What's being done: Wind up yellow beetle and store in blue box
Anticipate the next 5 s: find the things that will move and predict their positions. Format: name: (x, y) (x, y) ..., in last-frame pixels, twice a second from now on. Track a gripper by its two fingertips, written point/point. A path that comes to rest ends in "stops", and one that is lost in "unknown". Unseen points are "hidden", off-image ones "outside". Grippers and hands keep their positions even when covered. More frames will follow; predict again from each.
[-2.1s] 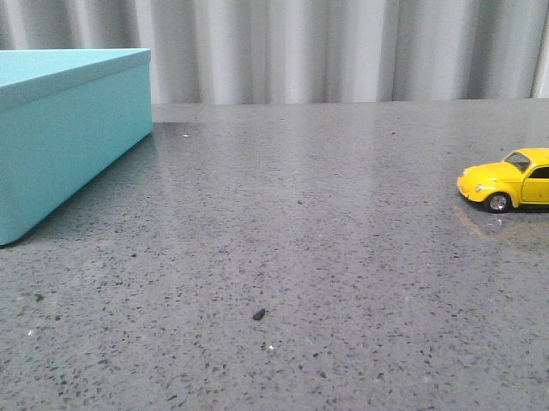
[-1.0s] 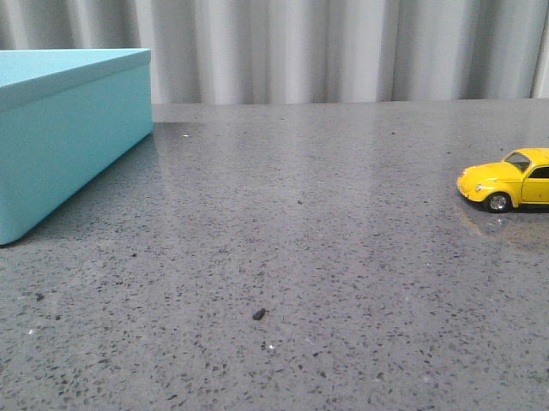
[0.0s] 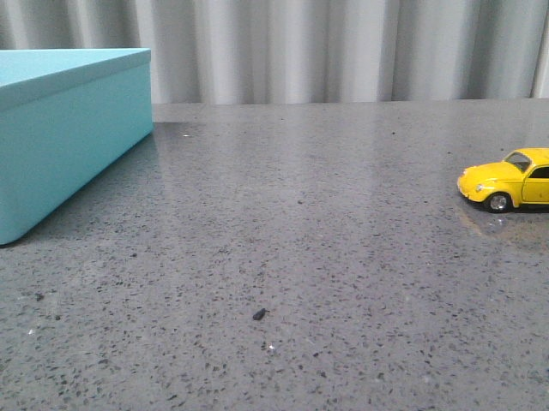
yellow toy beetle car: (518, 180) (518, 180) (518, 180) (518, 180) (518, 180) (517, 179) (511, 177) (535, 177) (539, 178) (344, 177) (176, 177)
robot's left gripper: outside outside outside outside outside outside outside outside outside outside (17, 34)/(21, 37)
robot's right gripper: outside outside outside outside (540, 135)/(540, 135) (531, 158)/(531, 158) (519, 170)/(519, 170) outside outside outside outside

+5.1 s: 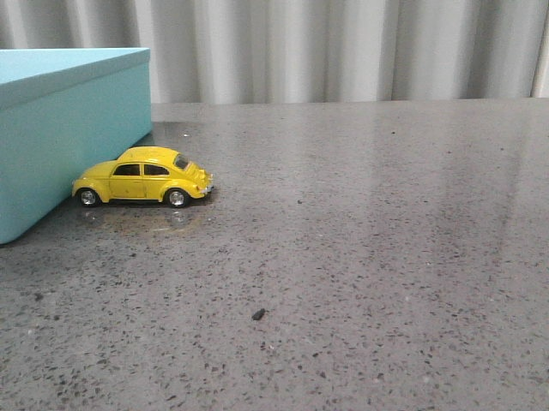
yellow toy beetle car: (143, 177) (143, 177) (143, 177) (145, 172) (148, 165) hidden hidden hidden hidden hidden hidden
robot's left gripper: (38, 50)/(46, 60) (142, 95)/(130, 131) (171, 180)/(162, 215) (165, 201)/(159, 224) (194, 66)/(194, 83) (40, 41)/(51, 49) (31, 148)/(44, 159) (32, 55)/(48, 62) outside outside outside

